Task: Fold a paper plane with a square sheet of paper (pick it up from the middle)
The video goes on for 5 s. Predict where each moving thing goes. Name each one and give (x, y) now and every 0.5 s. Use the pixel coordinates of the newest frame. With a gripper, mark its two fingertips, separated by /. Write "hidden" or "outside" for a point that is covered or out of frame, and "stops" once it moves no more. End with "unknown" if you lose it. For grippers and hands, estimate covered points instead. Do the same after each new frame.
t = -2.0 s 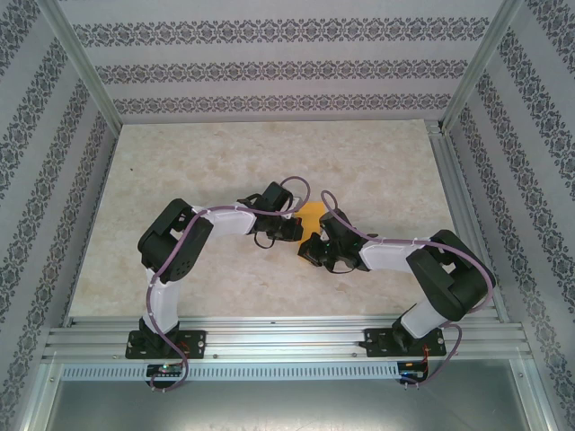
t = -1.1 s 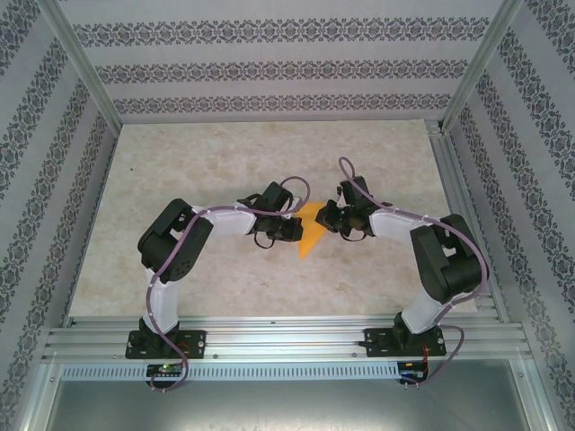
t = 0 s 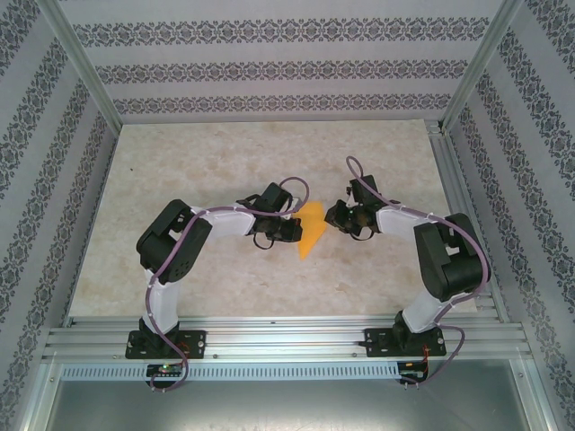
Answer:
robot's left gripper: (299, 237)/(300, 237) (297, 227)/(301, 228) (303, 230)/(303, 230) (299, 234)/(300, 234) (299, 236)/(299, 236) (299, 235)/(300, 235) (294, 235)/(297, 234) (292, 229)/(302, 220) (297, 223)/(307, 211) (303, 222)/(312, 210) (305, 222)/(307, 219)
robot's right gripper: (326, 221)/(329, 223) (322, 222)/(328, 225) (319, 224)/(325, 228) (315, 224)/(321, 228) (308, 235)/(314, 238) (305, 237)/(310, 240) (310, 240)/(310, 240) (308, 239)/(309, 238) (310, 238)/(317, 237) (310, 239)/(313, 239) (323, 230)/(330, 233)

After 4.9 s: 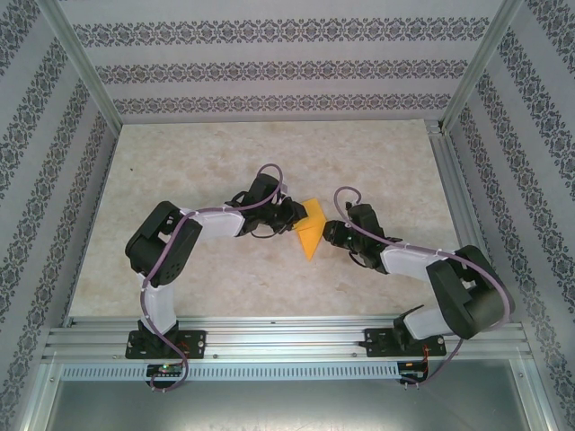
robot's left gripper: (305, 220)/(307, 217) (305, 231)/(306, 230) (303, 235)/(303, 235) (303, 236)/(303, 236) (303, 232)/(312, 225) (306, 228)/(316, 216) (306, 230)/(317, 217) (305, 232)/(315, 222) (305, 225)/(317, 213) (304, 230)/(315, 218) (307, 232)/(316, 224)
robot's right gripper: (325, 229)/(332, 231) (316, 232)/(322, 236) (313, 231)/(317, 234) (313, 238)/(313, 238) (312, 238)/(312, 238) (312, 240)/(313, 240) (310, 239)/(311, 239) (306, 239)/(308, 238) (312, 240)/(312, 240) stops

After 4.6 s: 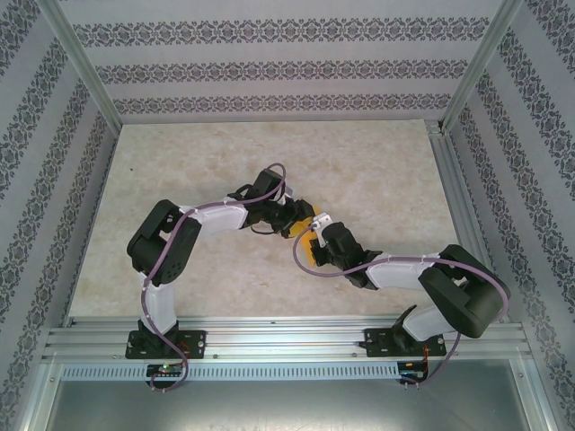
robot's left gripper: (303, 230)/(314, 219) (307, 233)/(314, 226) (309, 230)/(313, 227) (309, 230)/(310, 229) (304, 226)/(304, 226) (302, 225)/(302, 225) (302, 226)/(303, 225) (299, 228)/(306, 222) (299, 233)/(307, 226) (304, 233)/(306, 232) (310, 224)/(312, 223)
robot's right gripper: (313, 240)/(314, 239) (313, 239)/(315, 238) (313, 241)/(317, 238) (328, 222)/(338, 222) (316, 239)/(323, 241) (306, 239)/(314, 239) (308, 244)/(311, 243) (306, 246)/(306, 246) (307, 245)/(308, 245) (308, 246)/(311, 244) (316, 242)/(322, 240)

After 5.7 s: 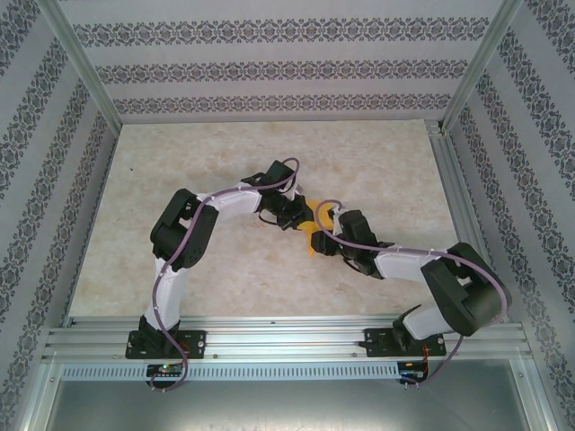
orange folded paper: (316, 224) (315, 222) (316, 222) (311, 226) (304, 231) stops
robot's left gripper: (312, 226)/(314, 224) (311, 227)/(313, 225) (311, 227)/(314, 225) (309, 228)/(314, 224) (301, 232)/(305, 230) (302, 232)/(302, 232) (304, 234)/(304, 233) stops
robot's right gripper: (312, 238)/(321, 238) (305, 237)/(315, 236) (306, 240)/(314, 239) (308, 241)/(308, 241) (299, 250)/(299, 250) (299, 249)/(305, 246) (302, 251)/(310, 249) (302, 250)/(310, 249) (304, 254)/(306, 253) (306, 257)/(312, 255) (310, 255)/(311, 255)

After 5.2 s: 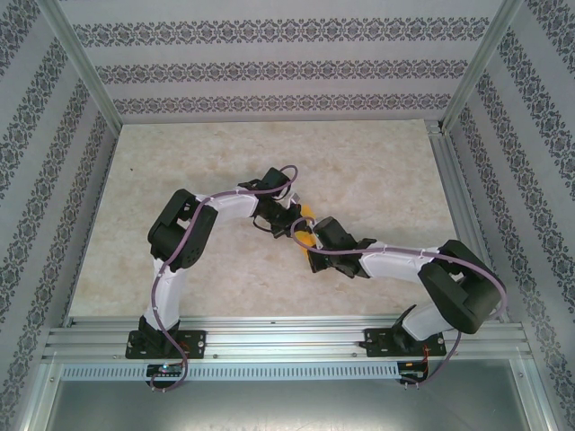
orange folded paper: (305, 233) (306, 232) (300, 231) (296, 233) (293, 233) stops
robot's left gripper: (306, 234)/(306, 234) (305, 235)/(306, 235) (298, 234)/(298, 233) (295, 235)/(295, 235) (290, 236)/(290, 236) (288, 238)/(288, 238) (281, 242)/(282, 242) stops
robot's right gripper: (311, 255)/(312, 255) (308, 257)/(314, 254) (315, 249)/(322, 249) (306, 247)/(308, 248) (297, 244)/(298, 245) (299, 244)/(300, 245) (298, 244)/(299, 245) (296, 244)/(298, 244) (296, 244)/(298, 244) (297, 245)/(298, 246) (286, 248)/(287, 249)

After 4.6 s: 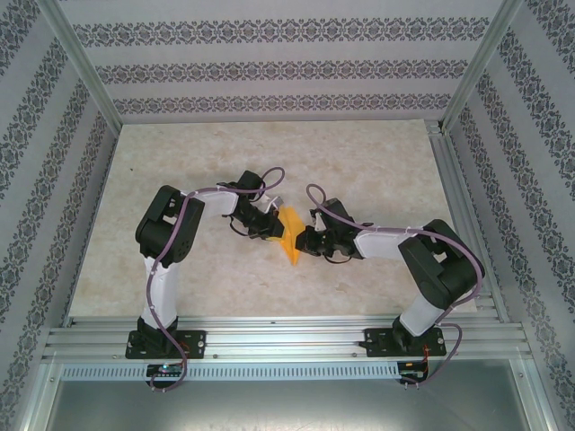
robot's right gripper: (295, 247)/(296, 247) (285, 249)/(286, 250) (286, 251)/(286, 252) (285, 240)/(286, 241) (287, 255)/(288, 255) (287, 258)/(289, 259) (289, 253)/(290, 254) (288, 259)/(289, 260) stops

